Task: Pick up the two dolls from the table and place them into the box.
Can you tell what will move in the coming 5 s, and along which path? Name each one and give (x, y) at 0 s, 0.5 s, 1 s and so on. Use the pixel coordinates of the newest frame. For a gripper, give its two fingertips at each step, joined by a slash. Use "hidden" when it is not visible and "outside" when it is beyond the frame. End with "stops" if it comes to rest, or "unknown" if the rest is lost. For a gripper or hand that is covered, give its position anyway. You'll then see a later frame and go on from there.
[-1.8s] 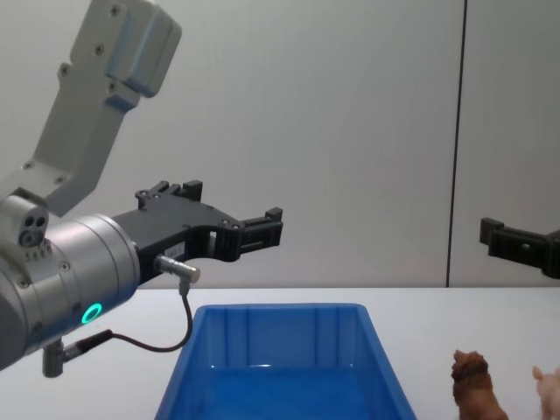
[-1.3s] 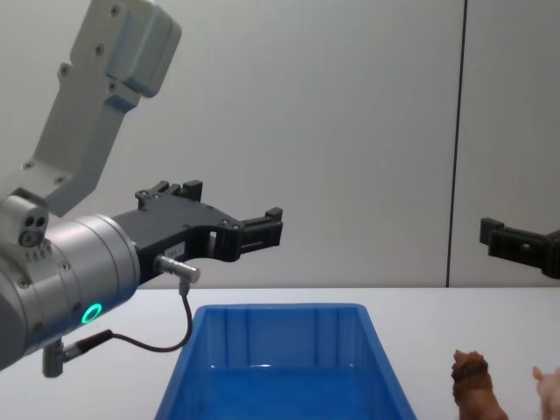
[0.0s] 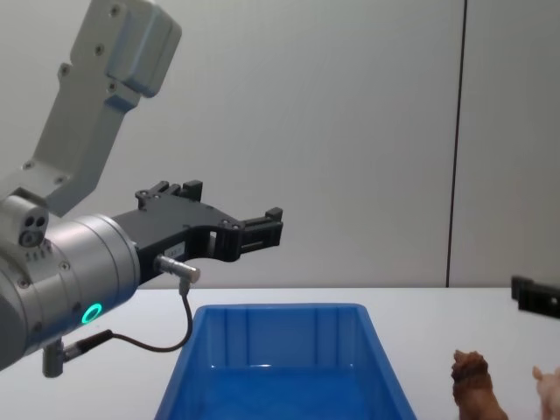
pink toy pig: (554, 400) (554, 400) (554, 400) (554, 400) (552, 378) (541, 339) (493, 291) (400, 285) (329, 331) (333, 415) (333, 415)
right gripper: (520, 288)/(558, 276) (527, 347)/(558, 335) (535, 390)/(558, 377) (544, 407)/(558, 396) (548, 387)/(558, 378) (536, 348)/(553, 339) (479, 292)/(516, 283) (385, 286)/(421, 275) (307, 309)/(346, 295) (297, 315)/(360, 295) (351, 296)/(425, 277)

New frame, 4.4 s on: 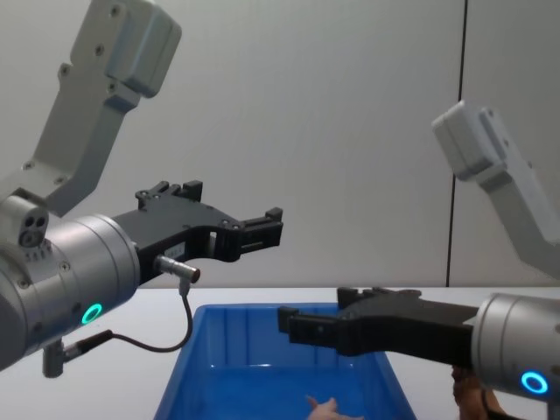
pink toy pig: (333, 415) (333, 415) (333, 415) (333, 415) (333, 415) (333, 415) (333, 415) (333, 415) (333, 415) (333, 415) (316, 417)
brown toy lion: (479, 397) (479, 397) (479, 397) (479, 397) (479, 397) (479, 397) (472, 399) (478, 373) (459, 315) (383, 283) (304, 387)
right gripper: (286, 319)/(347, 298) (340, 300)/(412, 280) (401, 284)/(482, 267) (448, 308)/(533, 293) (465, 354)/(549, 341) (445, 398)/(525, 384) (449, 418)/(498, 413) (464, 393)/(503, 385) (446, 335)/(484, 325) (370, 302)/(406, 292) (313, 309)/(361, 296)

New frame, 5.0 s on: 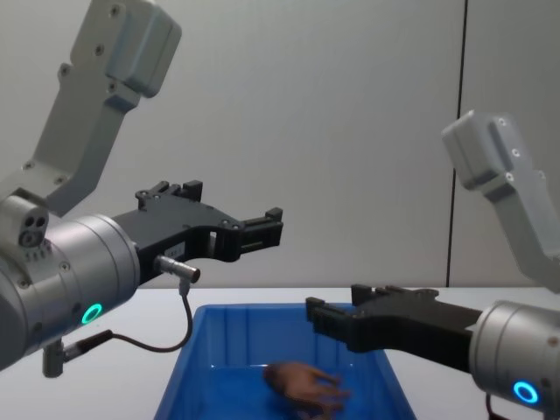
left gripper: (194, 190)/(276, 219) (194, 190)/(276, 219) (194, 190)/(276, 219) (194, 190)/(276, 219) (182, 196)/(263, 224) (135, 230)/(218, 254) (80, 270)/(165, 289) (41, 318)/(128, 336) (27, 365)/(114, 383) (32, 396)/(116, 412) (49, 392)/(118, 404)
right gripper: (313, 309)/(361, 296) (347, 298)/(410, 284) (382, 288)/(460, 273) (433, 292)/(517, 281) (455, 293)/(541, 284) (460, 293)/(546, 285) stops

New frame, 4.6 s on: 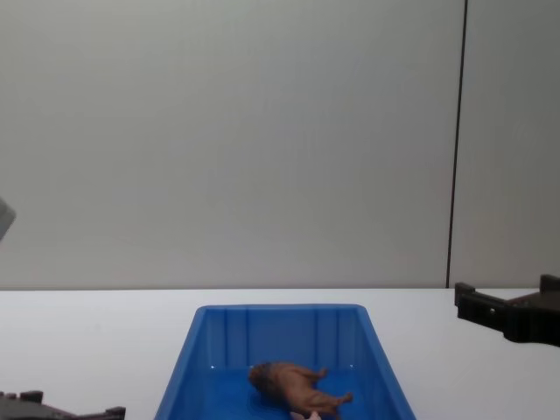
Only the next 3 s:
round blue toy: hidden hidden hidden (104, 384) (151, 298) (213, 281) (248, 417)
left gripper: (33, 402)/(117, 417) (53, 389)/(118, 401) (74, 377)/(120, 385) (94, 365)/(121, 368) (140, 277)/(167, 281) (201, 216)/(238, 224) (246, 191)/(304, 202)

